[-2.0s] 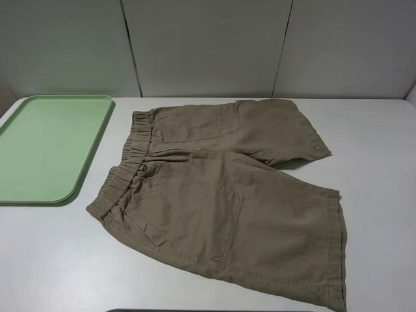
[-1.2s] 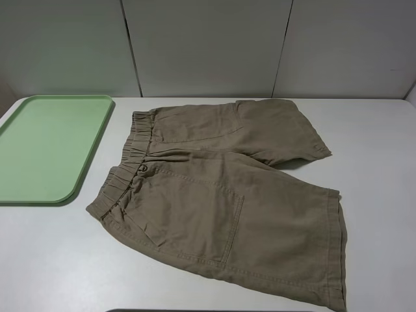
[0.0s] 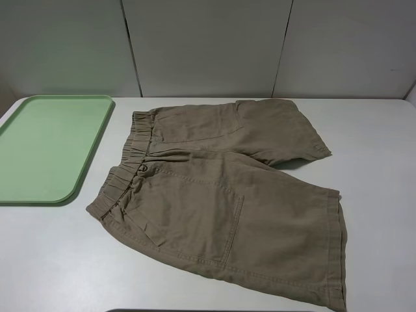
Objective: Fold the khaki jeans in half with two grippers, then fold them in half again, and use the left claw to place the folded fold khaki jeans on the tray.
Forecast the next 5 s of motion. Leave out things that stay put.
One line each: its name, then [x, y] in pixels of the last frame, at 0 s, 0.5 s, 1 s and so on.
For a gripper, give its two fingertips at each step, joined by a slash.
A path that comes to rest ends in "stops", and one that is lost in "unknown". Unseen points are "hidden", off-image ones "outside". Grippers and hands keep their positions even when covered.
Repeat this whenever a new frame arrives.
left gripper: outside outside outside [25, 101]/[23, 104] [76, 139]/[76, 137] [107, 168]/[108, 165] [105, 189]/[106, 186] [97, 210]/[98, 207] [90, 225]/[97, 208] [90, 226]/[103, 198] [92, 226]/[107, 196]
right gripper: outside outside outside [366, 131]/[365, 129] [342, 159]/[342, 156] [324, 204]/[324, 201] [318, 229]/[319, 225] [314, 247]/[315, 243] [311, 264]/[312, 258] [307, 280]/[308, 259] [309, 306]/[305, 268]

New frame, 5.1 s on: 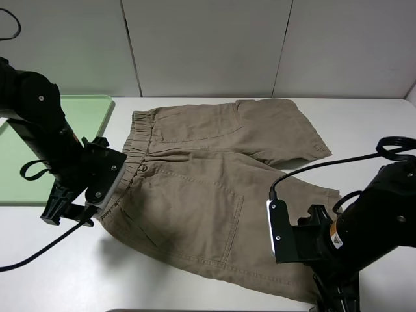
left gripper: [93, 226]/[107, 196] [89, 236]/[104, 205] [91, 237]/[106, 207] [96, 232]/[107, 209] [99, 225]/[104, 213] [103, 219]/[104, 216] [107, 217]/[109, 214] [109, 217]/[110, 213] [109, 217]/[110, 213] [108, 219]/[109, 215] [108, 221]/[109, 217]
right gripper: [309, 310]/[305, 270] [303, 307]/[300, 266] [309, 310]/[303, 273] [308, 311]/[303, 276] [305, 310]/[303, 280] [304, 309]/[304, 283] [304, 309]/[304, 286] [307, 295]/[305, 282] [300, 280]/[301, 273] [303, 287]/[303, 281] [300, 282]/[300, 277]

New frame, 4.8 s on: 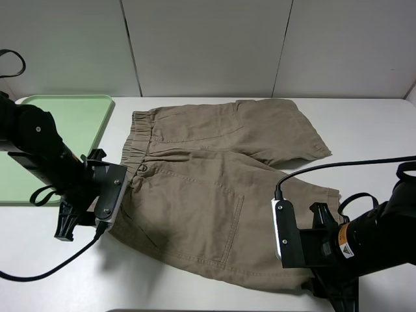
khaki shorts: [229, 192] [229, 192] [229, 191] [229, 191] [228, 189] [228, 187] [220, 175] [218, 160] [216, 145] [208, 139] [201, 134]
left gripper: [108, 219]/[109, 215] [107, 223]/[109, 219] [113, 218]/[114, 214] [124, 209]/[125, 206] [129, 198]/[129, 194] [128, 185]/[128, 181] [110, 166]/[110, 162] [101, 149]/[100, 145] [91, 132]/[90, 128] [94, 127]/[92, 124] [102, 123]/[101, 120]
right gripper: [302, 287]/[302, 281] [298, 276]/[298, 271] [296, 270]/[296, 266] [293, 267]/[293, 263] [287, 258]/[287, 254] [290, 253]/[291, 249] [298, 224]/[300, 220] [298, 171]/[300, 167] [298, 117]/[300, 114] [274, 97]/[276, 94] [261, 84]/[262, 81]

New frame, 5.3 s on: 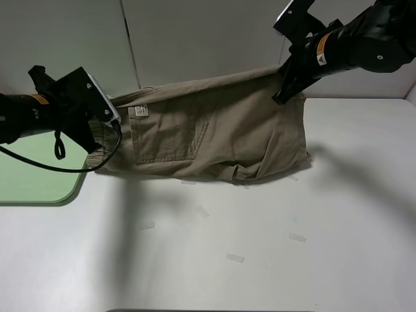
khaki shorts: [203, 128] [198, 126] [197, 132] [199, 140] stops
left gripper: [111, 116]/[109, 112] [115, 103]/[113, 99] [113, 103]/[110, 97] [101, 106]/[92, 84] [98, 95]/[90, 76] [88, 74]/[77, 56] [83, 62]/[83, 47] outside outside outside outside
right gripper: [278, 73]/[279, 70] [270, 76]/[272, 73] [271, 93]/[272, 87] [279, 109]/[274, 93] [280, 102]/[275, 89] [297, 74]/[294, 62] [318, 60]/[316, 50] [335, 40]/[333, 29] [352, 20]/[350, 9] [350, 19]/[348, 7] [347, 20]/[345, 8]

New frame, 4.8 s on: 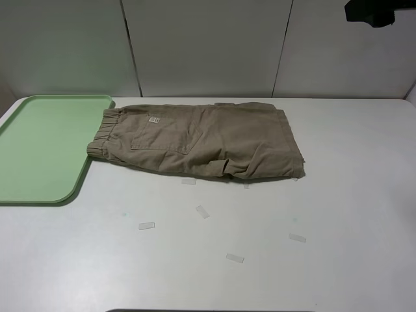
right gripper: [347, 19]/[345, 7] [346, 23]/[345, 10] [346, 23]/[344, 10] [346, 22]/[344, 10] [346, 22]/[344, 10] [344, 23]/[342, 10] [322, 58]/[319, 48] [286, 90]/[282, 81] [274, 105]/[273, 91] [271, 118]/[272, 95] [271, 126]/[272, 102]

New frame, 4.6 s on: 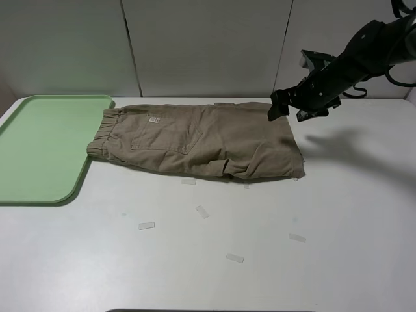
khaki shorts: [199, 140] [199, 140] [199, 140] [199, 140] [198, 140] [226, 141] [254, 143] [282, 145] [266, 143] [241, 140] [231, 140]
right gripper: [270, 120]/[272, 96] [271, 127]/[273, 104] [272, 134]/[273, 112] [269, 136]/[267, 116] [263, 136]/[255, 118] [287, 133]/[280, 119] [311, 129]/[305, 119] [336, 126]/[331, 120] [286, 116]/[281, 110] [233, 112]/[229, 105] [204, 117]/[199, 110]

